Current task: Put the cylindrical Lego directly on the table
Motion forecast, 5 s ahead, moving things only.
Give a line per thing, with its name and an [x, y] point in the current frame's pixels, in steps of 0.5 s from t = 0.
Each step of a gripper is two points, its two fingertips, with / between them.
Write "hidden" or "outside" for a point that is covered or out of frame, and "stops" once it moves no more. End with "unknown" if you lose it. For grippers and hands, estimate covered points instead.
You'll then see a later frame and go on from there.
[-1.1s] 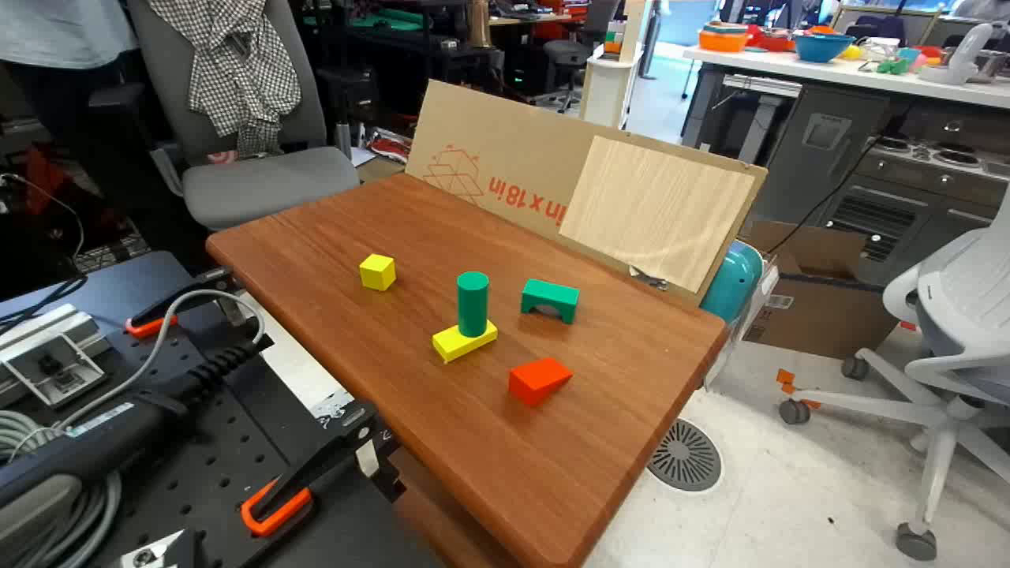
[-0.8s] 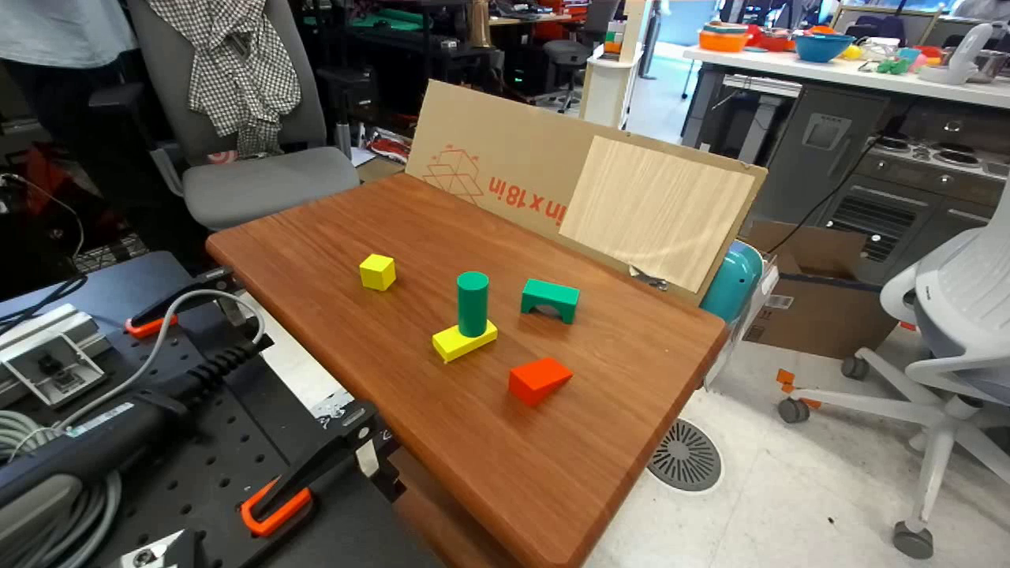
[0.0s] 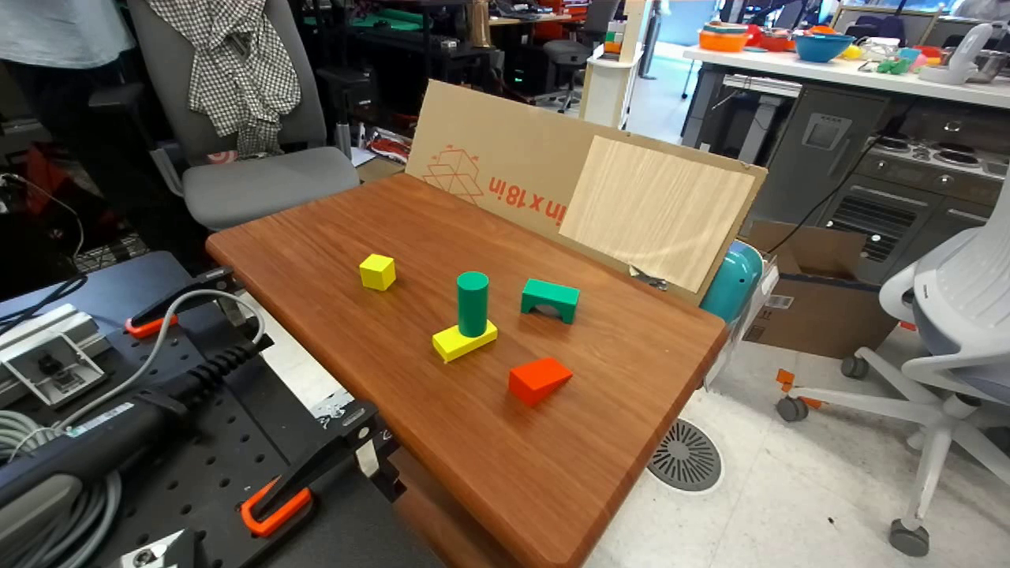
green cylindrical block: [472, 305] [472, 305] [472, 305] [472, 305] [472, 305] [472, 305] [472, 305] [472, 304] [470, 303] [469, 299] [487, 246]
gripper: outside outside outside outside [461, 161]/[371, 150] [498, 253]/[422, 230] [513, 275]/[441, 250] [503, 293]/[436, 268] [490, 302]/[443, 284] [486, 301]/[462, 292] [506, 254]/[480, 246]

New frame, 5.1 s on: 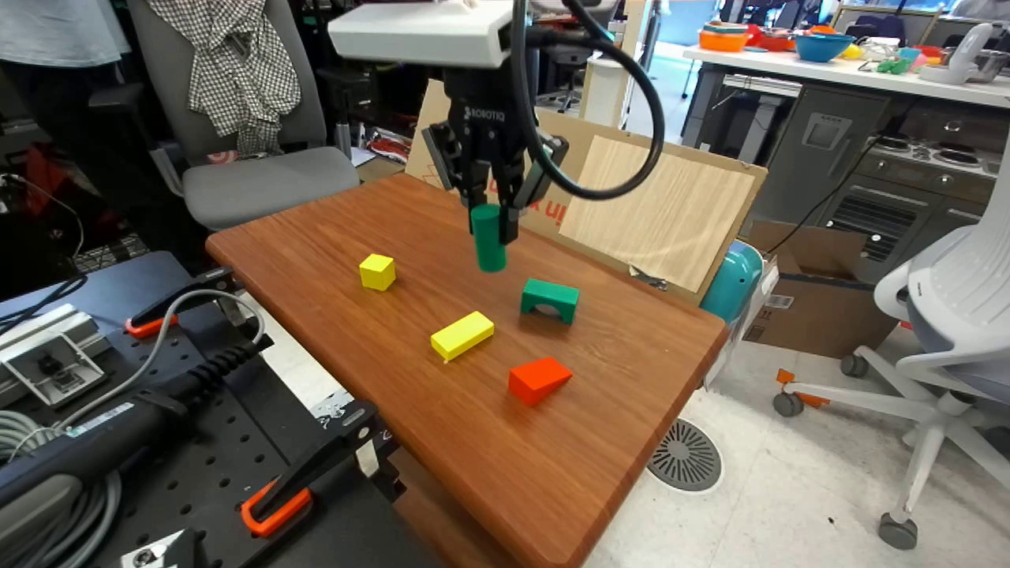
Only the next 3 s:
green cylindrical block: [489, 238] [470, 238] [450, 238] [433, 240] [430, 250] [427, 260] [425, 267]
gripper: [507, 239]/[482, 231] [497, 188]/[472, 181] [473, 221]/[450, 212] [448, 247]/[426, 238] [437, 268]/[415, 259] [451, 270]/[409, 253] [473, 232]/[408, 210]

